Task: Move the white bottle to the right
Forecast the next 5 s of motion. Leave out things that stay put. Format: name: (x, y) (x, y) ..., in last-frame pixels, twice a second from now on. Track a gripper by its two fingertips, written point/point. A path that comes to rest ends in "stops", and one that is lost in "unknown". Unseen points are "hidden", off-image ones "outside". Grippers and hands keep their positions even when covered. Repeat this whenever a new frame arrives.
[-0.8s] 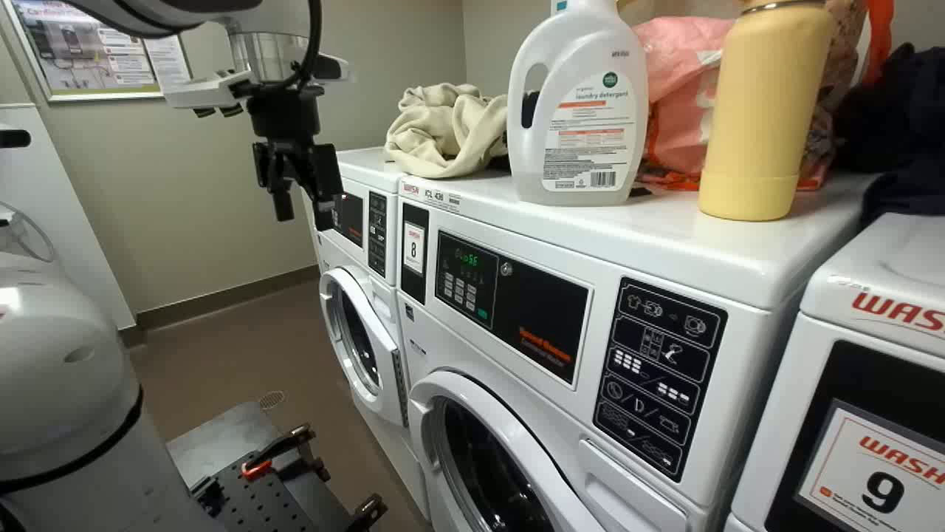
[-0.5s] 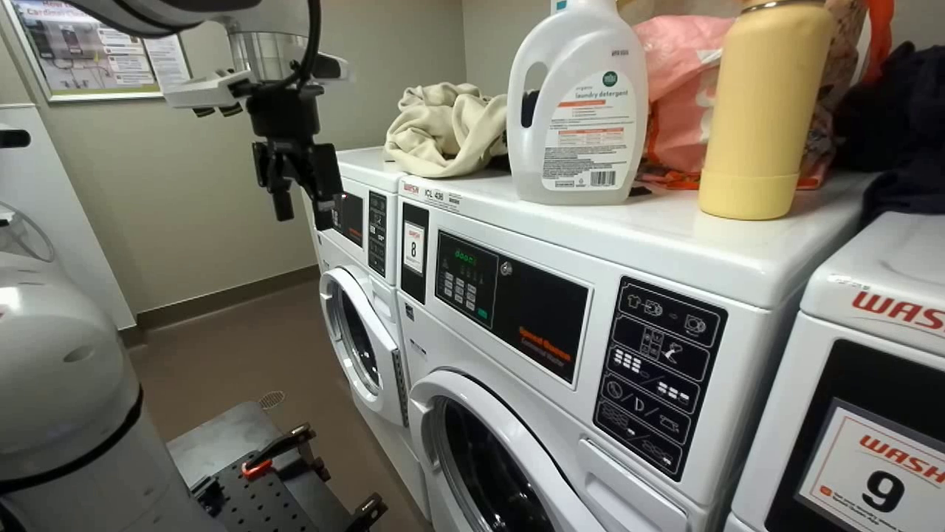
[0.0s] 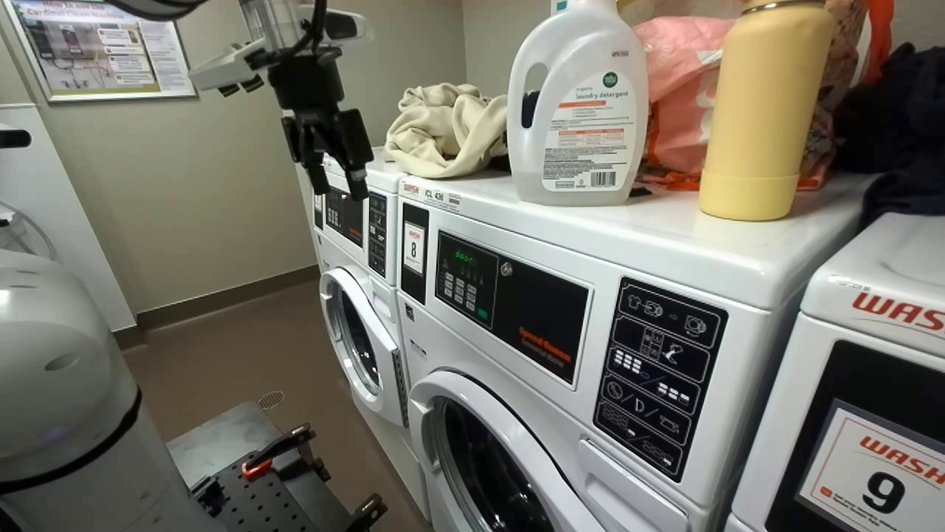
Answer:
white laundry detergent bottle: (579, 103) (579, 103) (579, 103) (579, 103) (579, 103) (581, 103) (581, 103) (576, 102) (570, 100) (561, 100) (552, 99)
gripper: (362, 198)/(326, 193) (430, 142)/(386, 147) (477, 109)/(423, 119) (494, 121)/(439, 126) (512, 113)/(456, 118) (527, 116)/(472, 119) (538, 107)/(479, 109) (534, 89)/(474, 91) (516, 92)/(457, 90) (505, 99)/(471, 98) (499, 105)/(486, 104)

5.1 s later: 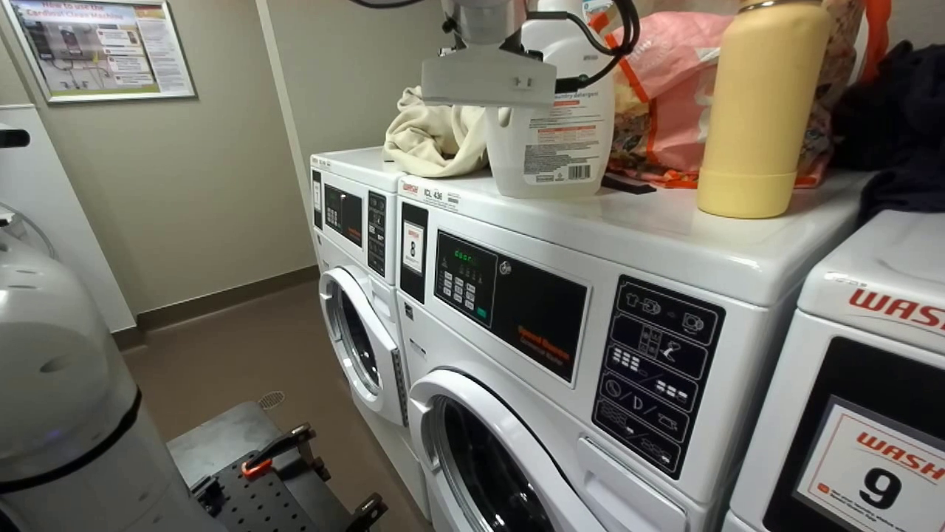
white laundry detergent bottle: (551, 99) (566, 101) (582, 103) (629, 105) (676, 106) (727, 105) (780, 103) (820, 101) (848, 100) stops
gripper: (499, 105)/(486, 104) (500, 103)/(487, 103) (522, 93)/(509, 92) (558, 95)/(544, 94) (591, 95)/(576, 94) (641, 92)/(623, 92) (679, 91)/(659, 93) (700, 94)/(669, 98) (734, 115)/(647, 125) (735, 94)/(635, 112) (707, 47)/(607, 78)

